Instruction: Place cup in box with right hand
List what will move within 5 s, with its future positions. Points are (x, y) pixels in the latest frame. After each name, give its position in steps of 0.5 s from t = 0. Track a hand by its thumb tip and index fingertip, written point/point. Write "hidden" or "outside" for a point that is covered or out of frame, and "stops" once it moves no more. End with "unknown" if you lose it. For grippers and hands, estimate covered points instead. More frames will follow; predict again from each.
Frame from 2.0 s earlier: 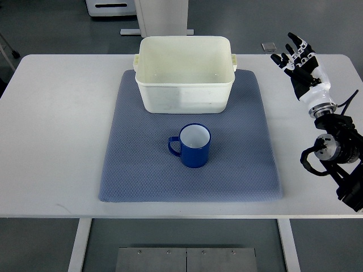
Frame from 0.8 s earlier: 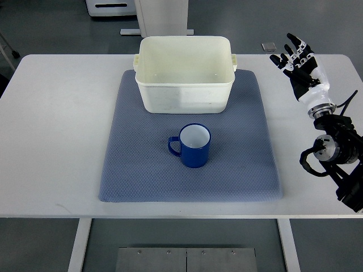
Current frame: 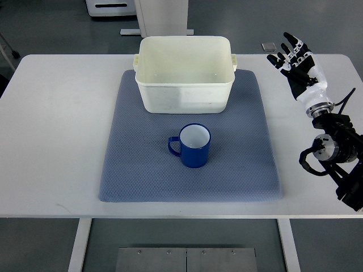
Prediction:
right robot hand: (268, 57)/(285, 34) (260, 50)/(276, 25) (226, 57)/(238, 16) (197, 89)/(201, 37) (183, 124)/(180, 69) (185, 134)/(182, 82) (186, 142)/(184, 93) (186, 149)/(184, 102) (184, 156)/(182, 111) (186, 158)/(185, 115) (183, 158)/(180, 121)

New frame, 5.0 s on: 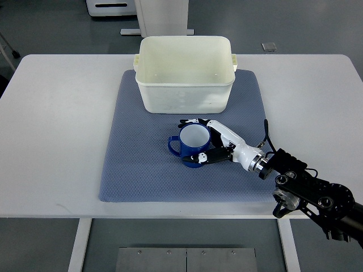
blue cup: (192, 146) (193, 142) (199, 113) (203, 63) (191, 41) (194, 50) (197, 60) (200, 71) (203, 71) (202, 73) (202, 74)
right robot hand: (183, 159)/(180, 121) (183, 151)/(180, 120) (189, 124)/(184, 91) (191, 72)/(187, 36) (176, 46)/(177, 14) (179, 55)/(183, 25) (181, 63)/(188, 35) (181, 69)/(189, 35) (186, 66)/(194, 31) (229, 44)/(242, 12) (263, 48)/(279, 24)

